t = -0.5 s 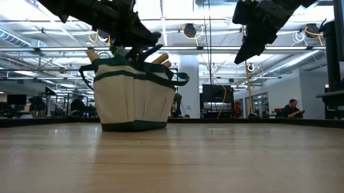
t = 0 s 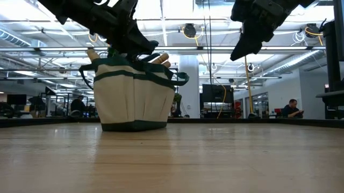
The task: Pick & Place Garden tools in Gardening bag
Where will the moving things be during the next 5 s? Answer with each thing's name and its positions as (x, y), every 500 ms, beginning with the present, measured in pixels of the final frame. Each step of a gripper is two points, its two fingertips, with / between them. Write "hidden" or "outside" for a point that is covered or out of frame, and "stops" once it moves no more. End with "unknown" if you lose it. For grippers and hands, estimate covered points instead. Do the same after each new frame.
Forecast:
robot's left gripper: (152, 52)/(154, 49) (150, 57)/(153, 52) (152, 44)/(155, 40) (144, 18)/(146, 13) (119, 6)/outside (110, 10)/(109, 4) (99, 5)/outside (81, 23)/(77, 17) (76, 38)/(71, 33) (79, 47)/(74, 42) (80, 47)/(75, 43)
robot's right gripper: (231, 57)/(231, 59) (231, 57)/(230, 59) (231, 56)/(230, 59) (230, 56)/(230, 58) (230, 55)/(230, 56) (237, 37)/(237, 37) (248, 41)/(248, 41) (252, 36)/(251, 36) (259, 15)/(259, 15) (264, 17)/(264, 17) (276, 25)/(276, 25)

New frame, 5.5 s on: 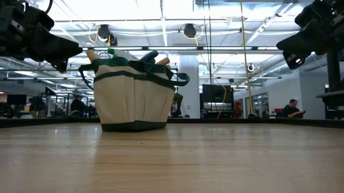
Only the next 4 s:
robot's right gripper: (278, 46)/(278, 46) (279, 53)/(279, 54) (280, 48)/(280, 49) (284, 36)/(284, 36) stops

